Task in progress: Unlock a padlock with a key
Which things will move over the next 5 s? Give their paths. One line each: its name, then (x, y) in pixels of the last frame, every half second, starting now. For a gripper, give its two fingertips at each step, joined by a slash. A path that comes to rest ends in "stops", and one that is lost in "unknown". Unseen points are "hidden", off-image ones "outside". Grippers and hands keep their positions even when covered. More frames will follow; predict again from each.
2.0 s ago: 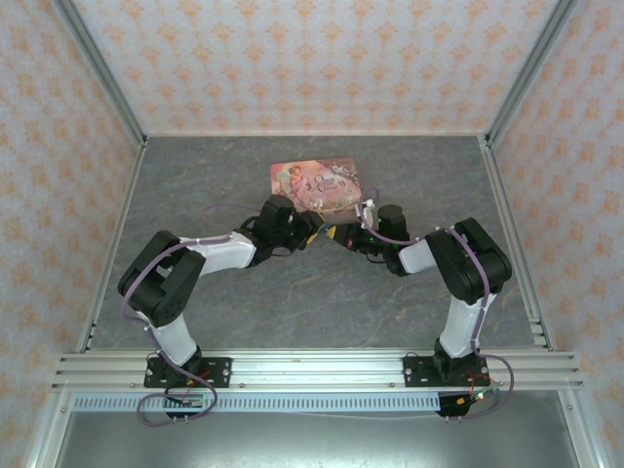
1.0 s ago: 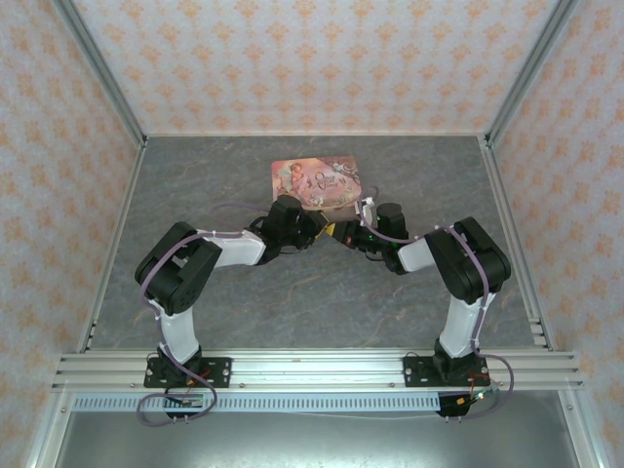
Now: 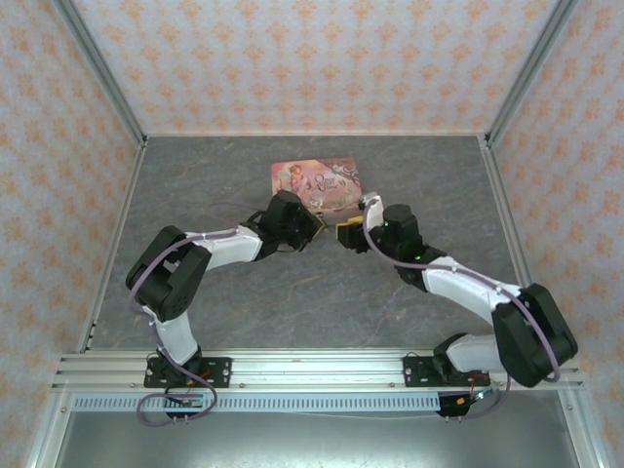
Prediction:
small metal key: (330, 227) (328, 229) hidden hidden hidden hidden hidden (324, 232) (318, 232) (310, 230) (307, 229)
robot's left gripper: (325, 228)/(326, 227) (325, 230)/(325, 230) (325, 229)/(325, 229) (325, 230)/(325, 230) (324, 229)/(324, 229) (324, 229)/(324, 229) (320, 230)/(324, 225) (301, 224)/(311, 210) (271, 218)/(285, 202) (256, 197)/(274, 182) (266, 201)/(284, 188)
robot's right gripper: (334, 230)/(344, 222) (327, 250)/(332, 235) (325, 245)/(329, 232) (322, 237)/(325, 227) (322, 233)/(322, 233) (321, 233)/(321, 233) (320, 233)/(320, 233) (320, 234)/(320, 234) (322, 233)/(324, 233) (328, 229)/(337, 228) (324, 221)/(336, 219)

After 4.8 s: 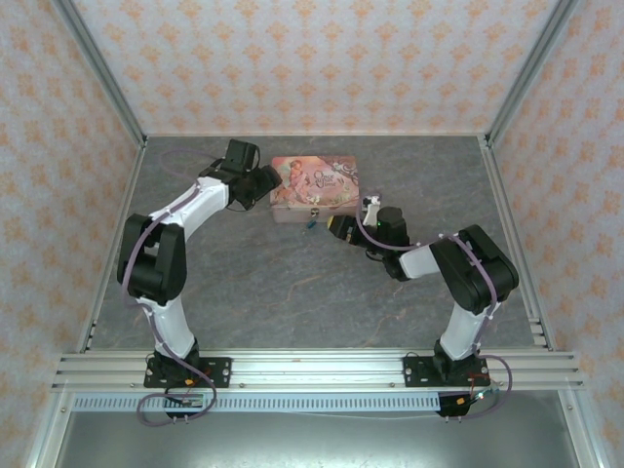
robot's left gripper: (262, 195)/(280, 182) (269, 206)/(286, 193) (271, 208)/(288, 195) (272, 208)/(289, 195) stops
robot's right gripper: (326, 225)/(338, 223) (320, 225)/(332, 223) (315, 222)/(325, 219) (308, 222)/(318, 218) (306, 221)/(315, 217) (307, 220)/(314, 217) (311, 219)/(314, 218) (314, 216)/(314, 216) (311, 215)/(317, 213) (314, 219)/(322, 217) (316, 217)/(323, 215)

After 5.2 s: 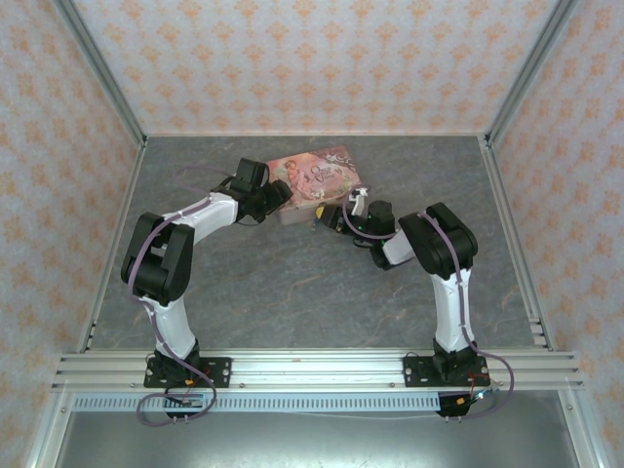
small blue padlock: (318, 217) (318, 216) (320, 217) (321, 217) (325, 213) (338, 209) (346, 208) (356, 244) (364, 274) (364, 281) (364, 282)
small metal key: (314, 227) (311, 226) (314, 226) (317, 225) (320, 219) (332, 215) (342, 214) (354, 252) (363, 283) (361, 288) (361, 290)
robot's left gripper: (276, 209)/(292, 197) (276, 209)/(292, 197) (275, 209)/(292, 197) (274, 213)/(290, 200) (275, 217)/(292, 204) (274, 221)/(291, 208) (261, 217)/(281, 204) (225, 196)/(252, 181) (213, 199)/(241, 182) (211, 202)/(239, 184) (202, 196)/(232, 181)
robot's right gripper: (315, 215)/(321, 213) (316, 214)/(319, 213) (320, 215)/(320, 215) (322, 214)/(322, 214) (326, 208)/(326, 208) (340, 204)/(340, 204) (348, 202)/(348, 202) (364, 223)/(364, 223) (359, 272)/(359, 272) (359, 275)/(364, 273) (372, 241)/(383, 239)

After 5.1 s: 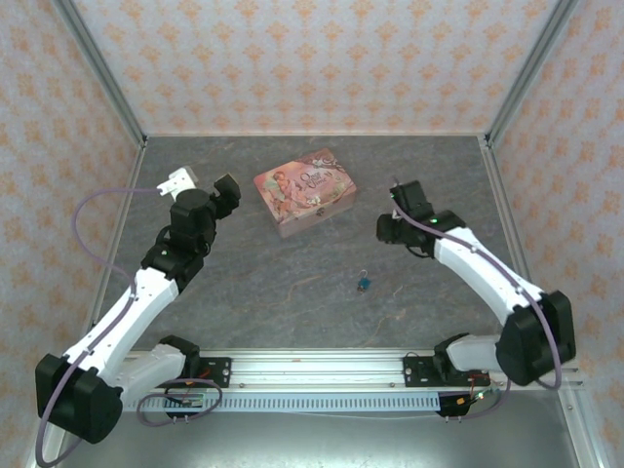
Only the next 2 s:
robot's left gripper: (199, 193)/(230, 179) (171, 193)/(210, 181) (172, 212)/(210, 201) (175, 218)/(212, 211) (184, 218)/(220, 214)
robot's right gripper: (379, 230)/(390, 228) (412, 212)/(449, 209) (426, 222)/(461, 225) (417, 218)/(450, 219) (417, 217)/(450, 218)

